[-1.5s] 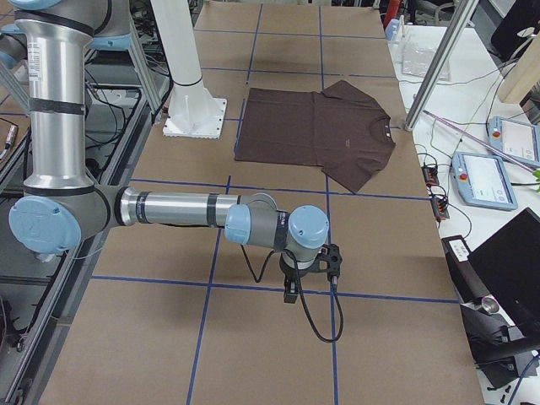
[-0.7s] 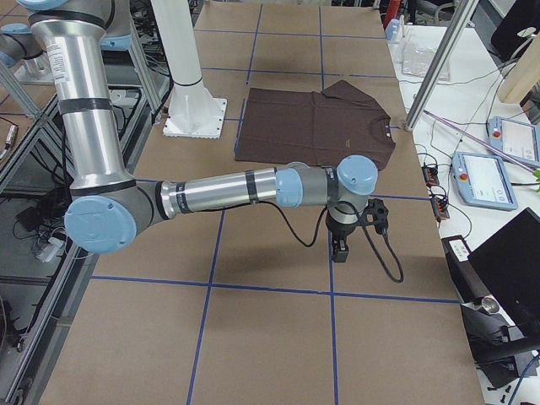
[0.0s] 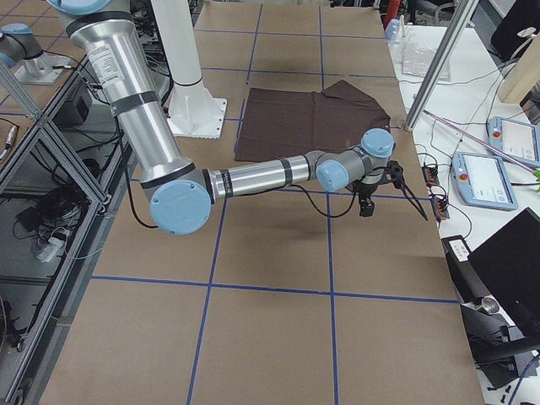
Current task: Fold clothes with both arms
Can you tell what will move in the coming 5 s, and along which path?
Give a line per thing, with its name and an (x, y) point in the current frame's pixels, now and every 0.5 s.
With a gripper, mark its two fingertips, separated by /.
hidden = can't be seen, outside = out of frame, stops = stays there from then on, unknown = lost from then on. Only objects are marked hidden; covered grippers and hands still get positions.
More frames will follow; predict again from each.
robot's right gripper: (355, 192)/(362, 214) (354, 185)/(357, 204) (353, 181)/(356, 199) (352, 181)/(355, 199) (351, 183)/(354, 199) (353, 185)/(354, 191) (354, 187)/(354, 187) (353, 181)/(355, 194) (351, 181)/(354, 198) (351, 186)/(353, 195) (352, 185)/(352, 185)

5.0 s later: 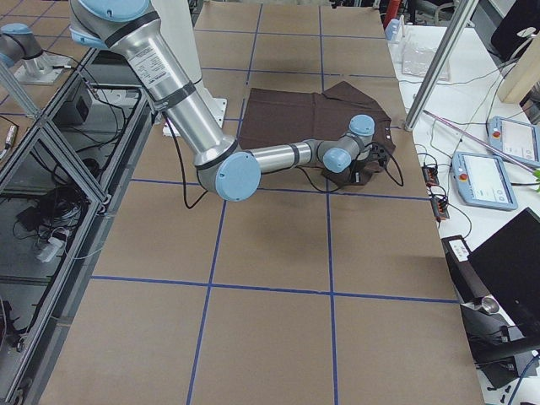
robot's left gripper: (340, 2)/(333, 9) (340, 2)/(334, 9) (340, 2)/(334, 9) (340, 2)/(334, 9) (346, 15)/(341, 22) (342, 48)/(342, 54) (339, 68)/(342, 75) (340, 75)/(344, 83) (342, 77)/(346, 86) stops
robot's right gripper: (352, 184)/(352, 184) (356, 154)/(356, 155) (353, 136)/(353, 136) (350, 133)/(351, 137) (348, 130)/(349, 145) (344, 130)/(343, 147) (337, 134)/(336, 151) stops

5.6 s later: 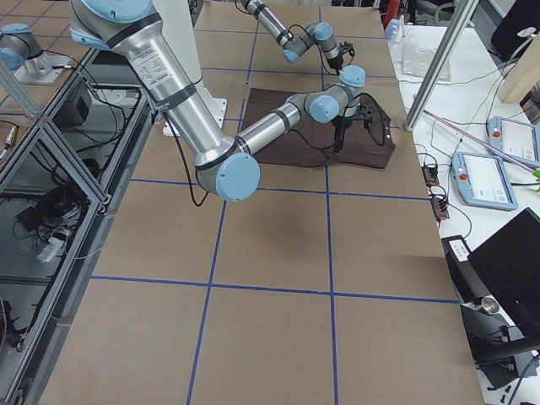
robot's left gripper: (344, 84)/(344, 84) (348, 84)/(348, 84) (350, 87)/(351, 88) (345, 107)/(345, 107) (343, 111)/(344, 112) (335, 104)/(339, 110) (317, 82)/(319, 89) (313, 74)/(313, 81) stops
robot's right gripper: (336, 135)/(335, 151) (336, 135)/(336, 152) (337, 135)/(336, 152) (337, 135)/(336, 152) (336, 135)/(336, 152) (328, 137)/(327, 154) (290, 145)/(287, 162) (257, 153)/(252, 170) (242, 153)/(236, 169) (238, 149)/(232, 165) (237, 152)/(232, 165)

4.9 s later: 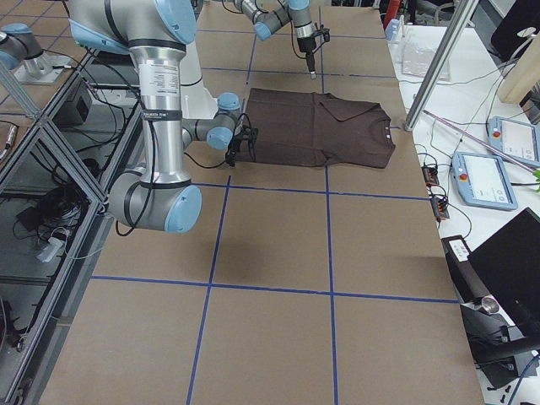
robot's left gripper: (313, 72)/(313, 80) (313, 72)/(314, 79) (314, 72)/(314, 79) (311, 71)/(312, 77) (276, 78)/(280, 84) (253, 86)/(259, 94) (251, 85)/(257, 94) (250, 85)/(256, 94) (248, 86)/(254, 94) (249, 89)/(252, 94) (250, 89)/(250, 89)
robot's right gripper: (237, 151)/(232, 165) (238, 155)/(234, 164) (237, 158)/(237, 158) (241, 152)/(241, 152) (247, 144)/(247, 145) (249, 143)/(249, 143) stops

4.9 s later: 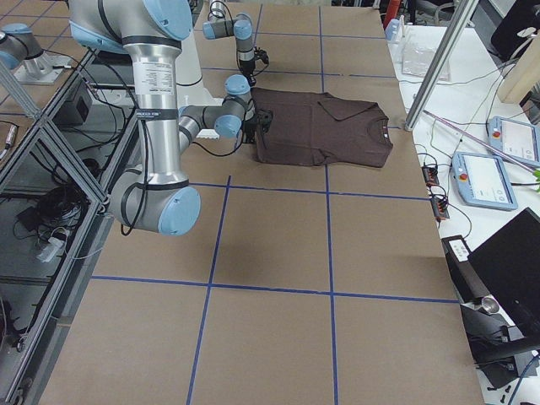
dark brown t-shirt: (318, 128) (313, 125) (308, 124) (305, 125) (302, 126) (310, 125) (313, 124) stops
robot's left gripper: (250, 90)/(250, 91) (247, 79)/(247, 79) (234, 67)/(234, 67) (230, 64)/(230, 65) (260, 60)/(260, 60) (293, 63)/(293, 63) (319, 71)/(319, 72) (330, 81)/(330, 81) (333, 84)/(333, 84) (334, 85)/(335, 86) (335, 83)/(337, 87)
robot's right gripper: (252, 142)/(252, 143) (246, 138)/(246, 138) (221, 130)/(221, 131) (221, 124)/(220, 124) (264, 118)/(264, 119) (300, 127)/(300, 127) (325, 130)/(325, 130) (342, 141)/(342, 141) (347, 145)/(346, 146) (347, 142)/(347, 142) (347, 137)/(343, 145)

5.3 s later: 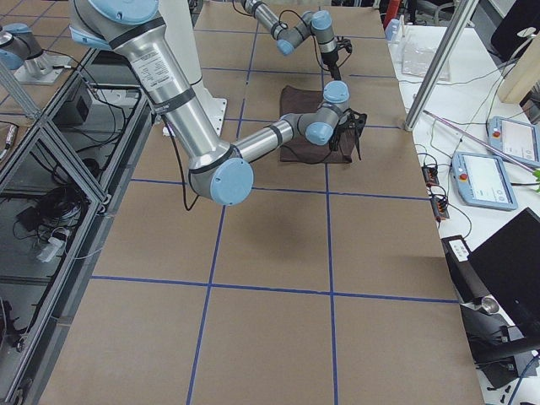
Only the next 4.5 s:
dark brown t-shirt: (316, 125) (316, 125) (316, 125) (315, 125) (304, 131) (276, 144) (265, 149) (262, 151) stops
robot's left gripper: (334, 79)/(338, 87) (332, 72)/(336, 81) (331, 72)/(336, 80) (331, 72)/(336, 80) (331, 72)/(336, 80) (331, 72)/(335, 80) (328, 72)/(332, 79) (291, 85)/(297, 92) (254, 97)/(262, 105) (247, 101)/(254, 109)
robot's right gripper: (340, 133)/(334, 150) (302, 146)/(297, 164) (288, 148)/(283, 165) (284, 155)/(283, 160) (273, 156)/(273, 156) (231, 161)/(231, 162) (204, 163)/(204, 166) (232, 140)/(228, 159) (255, 133)/(250, 154) (258, 133)/(253, 153)

